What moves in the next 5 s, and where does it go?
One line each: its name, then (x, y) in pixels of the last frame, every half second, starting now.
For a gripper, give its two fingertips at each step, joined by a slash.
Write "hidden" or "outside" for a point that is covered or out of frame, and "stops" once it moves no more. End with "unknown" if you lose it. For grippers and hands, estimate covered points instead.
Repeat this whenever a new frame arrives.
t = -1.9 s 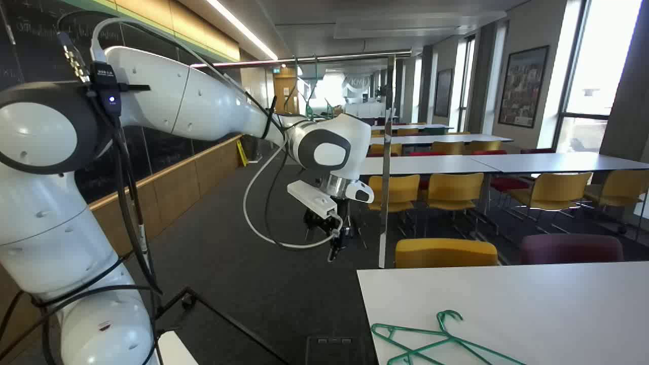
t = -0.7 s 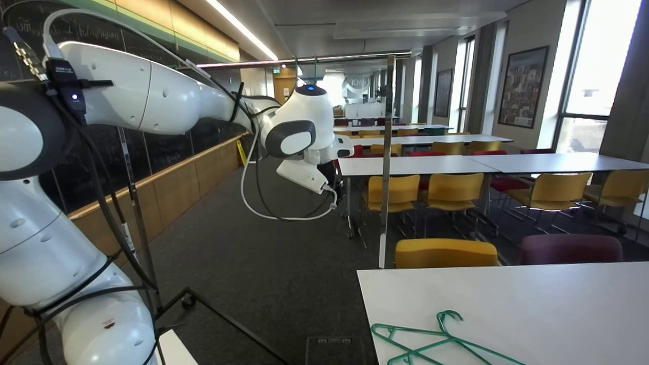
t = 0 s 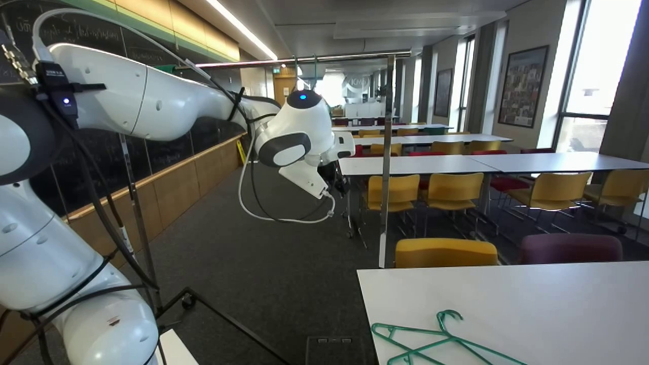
gripper: (343, 195)/(322, 183) (353, 193)/(331, 181) (364, 163)/(339, 160) (350, 154)/(326, 160) (345, 145)/(322, 156) (349, 142)/(326, 153) (338, 137)/(315, 145) (336, 126)/(312, 130) (342, 127)/(318, 133) (343, 124)/(318, 129) (339, 123)/(315, 129)

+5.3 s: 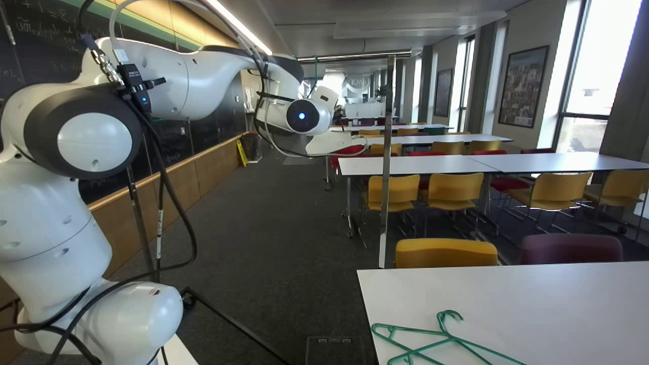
green plastic hanger: (317, 97) (319, 95) (322, 93) (324, 91) (332, 87) (338, 93) (338, 137) (338, 181) (345, 212) (370, 223) (409, 229)
gripper: (339, 118)/(315, 127) (335, 117)/(320, 122) (329, 119)/(327, 120) (327, 112)/(325, 113) (331, 109)/(329, 110) (343, 112)/(341, 113) (346, 147)/(344, 148) (339, 180)/(337, 181) (335, 207)/(332, 208) (357, 200)/(354, 202) (388, 199)/(387, 202)

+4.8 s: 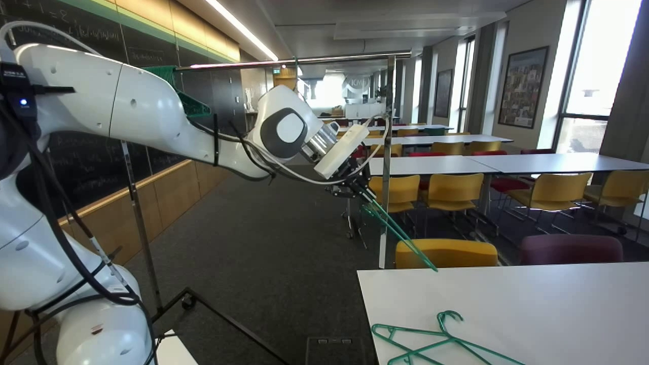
green plastic hanger: (391, 227) (435, 231) (464, 239) (472, 254) (480, 269) (474, 300) (472, 317) (480, 333) (477, 342) (470, 347) (467, 348)
gripper: (374, 198)/(372, 200) (413, 202)/(412, 205) (428, 206)/(427, 209) (427, 208)/(426, 211) (437, 236)/(437, 239) (434, 275)/(432, 278) (430, 290)/(429, 293) (435, 302)/(434, 305) (430, 322)/(429, 325) (422, 347)/(416, 359) (410, 356)/outside

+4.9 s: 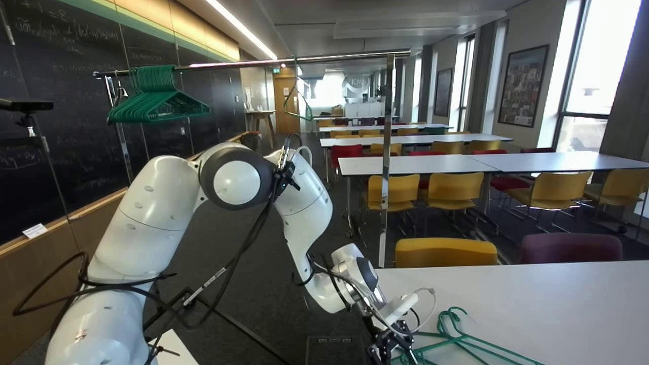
gripper: (414, 364)/outside (403, 307)/(385, 328) (365, 259)/(346, 276) (348, 241)/(325, 252) (333, 239)/(307, 247) (314, 237)/(293, 246) (312, 217)/(295, 231) (316, 197)/(297, 210) (317, 196)/(297, 209) (312, 176)/(290, 185) (312, 154)/(290, 158)

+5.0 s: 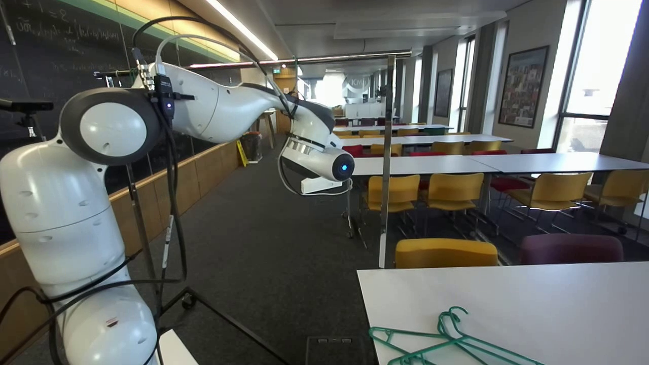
gripper: (312, 154)/(290, 158) (316, 140)/(294, 140) (306, 135)/(285, 139) (305, 124)/(286, 134) (309, 119)/(289, 130) (309, 120)/(289, 131) (309, 120)/(289, 131) (308, 121)/(289, 132) (306, 120)/(286, 129) (318, 123)/(298, 130) (321, 111)/(300, 120)

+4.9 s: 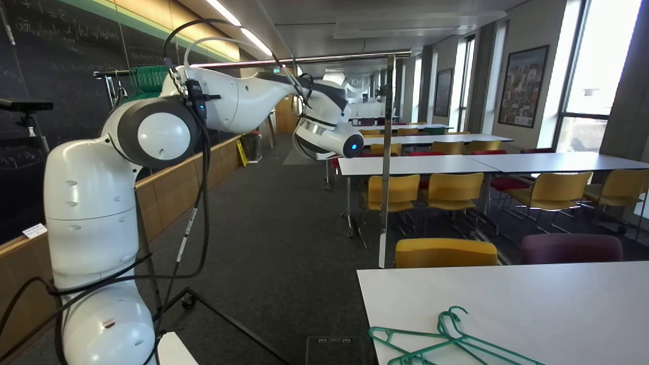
green plastic hanger: (299, 93) (300, 93) (300, 92) (297, 89) hidden hidden hidden (289, 95) stops
gripper: (321, 113)/(301, 121) (320, 106)/(300, 115) (320, 112)/(300, 121) (309, 101)/(289, 110) (306, 96)/(285, 105) (308, 103)/(286, 112) (309, 105)/(288, 114) (314, 107)/(292, 115) (311, 106)/(291, 113) (306, 106)/(292, 112) (300, 108)/(297, 109)

